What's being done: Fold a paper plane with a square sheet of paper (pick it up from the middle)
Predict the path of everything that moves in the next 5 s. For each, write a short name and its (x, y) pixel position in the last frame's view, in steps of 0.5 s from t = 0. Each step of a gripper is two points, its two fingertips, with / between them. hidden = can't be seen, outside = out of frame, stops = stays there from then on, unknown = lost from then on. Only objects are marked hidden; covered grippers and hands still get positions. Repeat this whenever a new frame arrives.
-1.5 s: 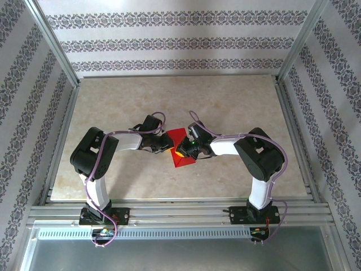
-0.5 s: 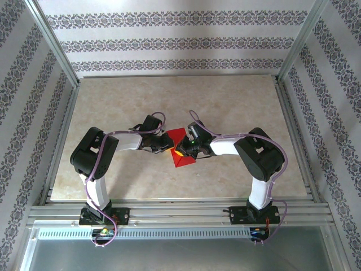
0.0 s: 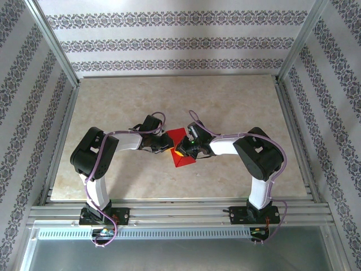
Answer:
robot's left gripper: (172, 147)/(173, 147) (172, 147)/(173, 147) (171, 147)/(173, 146) (169, 145)/(171, 144) (158, 145)/(160, 144) (165, 145)/(167, 144) (175, 148)/(175, 147) (174, 149)/(174, 149) stops
robot's right gripper: (176, 151)/(176, 152) (176, 151)/(176, 151) (176, 151)/(177, 152) (175, 150)/(177, 152) (173, 147)/(177, 151) (176, 150)/(178, 151) (177, 151)/(177, 151) (177, 151)/(177, 151) (177, 151)/(177, 151) (180, 145)/(180, 145) (184, 151)/(184, 151)

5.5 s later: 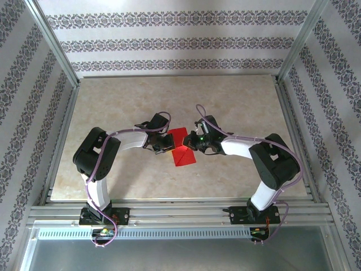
robot's left gripper: (173, 149)/(173, 149) (173, 149)/(173, 149) (173, 150)/(173, 149) (174, 148)/(174, 148) (174, 148)/(174, 148) (174, 148)/(174, 148) (174, 148)/(174, 148) (175, 150)/(176, 150) (178, 158)/(178, 157) stops
robot's right gripper: (183, 144)/(183, 144) (182, 146)/(182, 146) (193, 145)/(193, 145) (184, 147)/(184, 147) (194, 146)/(194, 146) (186, 145)/(186, 145) (184, 149)/(184, 149) stops

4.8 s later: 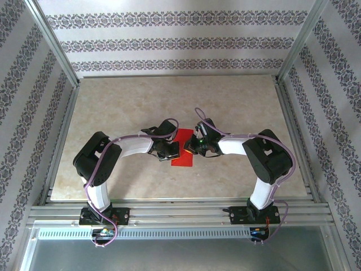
robot's left gripper: (177, 157)/(178, 157) (177, 158)/(178, 158) (180, 157)/(180, 157) (177, 160)/(178, 160) (167, 169)/(167, 169) (176, 160)/(176, 160) stops
robot's right gripper: (184, 148)/(184, 149) (183, 151)/(183, 151) (183, 151)/(183, 151) (183, 152)/(183, 152) (183, 152)/(183, 152) (182, 151)/(183, 151) (182, 150)/(182, 150) (182, 153)/(182, 153) (199, 142)/(199, 142) (185, 152)/(185, 152) (192, 146)/(192, 146)

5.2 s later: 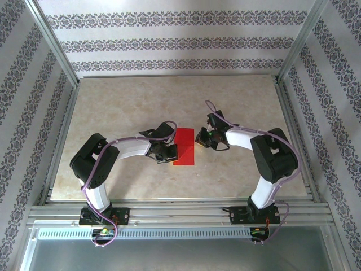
red folded paper: (184, 147) (184, 147) (183, 147) (183, 147) (183, 147) (183, 147) (184, 145) (182, 136) (178, 124) stops
robot's left gripper: (176, 160)/(176, 160) (177, 149)/(182, 148) (176, 148)/(177, 148) (174, 149)/(175, 149) (174, 149)/(174, 149) (174, 149)/(175, 149) (174, 149)/(175, 149) (162, 139)/(173, 131) (175, 134)/(179, 126) (175, 130)/(176, 127) (175, 130)/(175, 130)
robot's right gripper: (196, 142)/(197, 142) (193, 143)/(199, 147) (190, 145)/(195, 150) (188, 146)/(193, 150) (187, 145)/(191, 149) (185, 144)/(189, 147) (185, 147)/(185, 147) (186, 131)/(186, 132) (180, 123)/(180, 123) (182, 120)/(182, 120) (185, 120)/(187, 122)

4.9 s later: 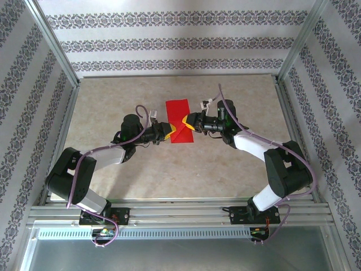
red folded paper: (180, 121) (166, 122) (157, 136) (156, 143) (157, 145) (158, 145) (166, 146) (178, 148) stops
robot's left gripper: (175, 130)/(176, 129) (164, 130)/(165, 129) (148, 138)/(150, 139) (160, 150)/(169, 153) (138, 141)/(154, 135) (125, 149)/(141, 139) (128, 147)/(144, 137) (139, 151)/(152, 140) (155, 158)/(168, 148) (161, 158)/(171, 150) (164, 158)/(172, 151)
robot's right gripper: (183, 120)/(184, 122) (201, 118)/(207, 125) (213, 120)/(226, 128) (218, 126)/(230, 134) (182, 139)/(192, 141) (155, 145)/(161, 146) (168, 149)/(175, 149) (181, 142)/(188, 143) (182, 147)/(189, 151) stops

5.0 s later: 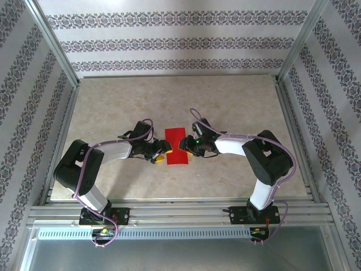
robot's left gripper: (164, 158)/(172, 152) (169, 158)/(174, 154) (171, 157)/(174, 154) (170, 154)/(171, 152) (170, 151)/(170, 151) (170, 151)/(170, 151) (170, 151)/(170, 151) (170, 151)/(170, 151) (154, 146)/(157, 141) (170, 143)/(172, 141) (169, 145)/(170, 145)
robot's right gripper: (181, 148)/(187, 151) (181, 148)/(187, 151) (181, 148)/(187, 151) (181, 148)/(187, 151) (182, 135)/(195, 134) (174, 162)/(182, 149) (173, 161)/(177, 153) (173, 158)/(174, 156) (172, 162)/(173, 161) stops

